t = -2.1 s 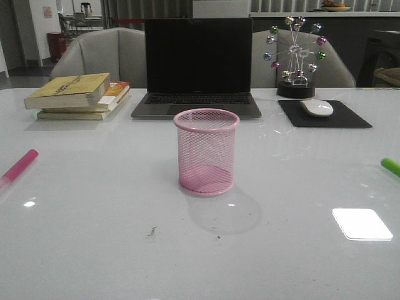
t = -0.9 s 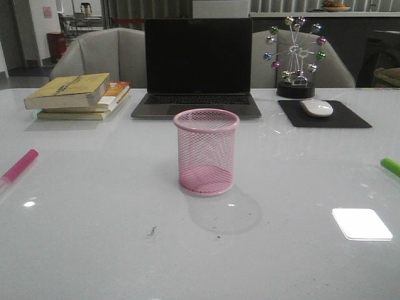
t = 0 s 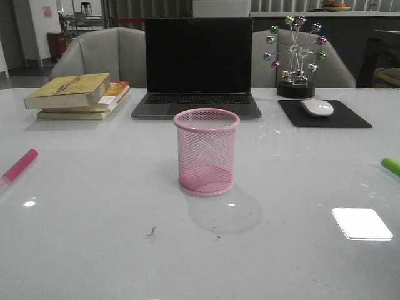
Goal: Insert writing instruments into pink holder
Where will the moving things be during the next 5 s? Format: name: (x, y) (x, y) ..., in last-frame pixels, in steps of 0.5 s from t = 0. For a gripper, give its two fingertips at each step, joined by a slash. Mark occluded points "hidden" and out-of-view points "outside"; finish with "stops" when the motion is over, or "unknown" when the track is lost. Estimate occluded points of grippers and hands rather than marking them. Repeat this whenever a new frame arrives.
green marker pen: (394, 168) (394, 168) (394, 168) (394, 168) (397, 170) (342, 81) (253, 44) (214, 97) (201, 139) stops
robot's right gripper: outside outside outside (394, 176)/outside outside (348, 70)/(368, 70) outside (189, 84)/(206, 81) (195, 14)/(226, 11) outside outside

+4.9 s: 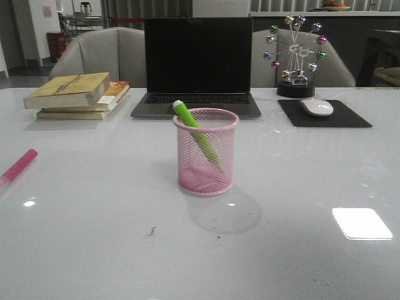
pink marker pen: (16, 170) (16, 170) (16, 170) (30, 138) (54, 84) (78, 30) (192, 51) (204, 113) (211, 142) stops
robot's left gripper: outside outside/(4, 145) outside/(33, 166) (9, 169)/(30, 170) (18, 143)/(30, 144) outside (215, 10)/(230, 7) (229, 75)/(249, 75) (208, 50)/(239, 53) outside outside

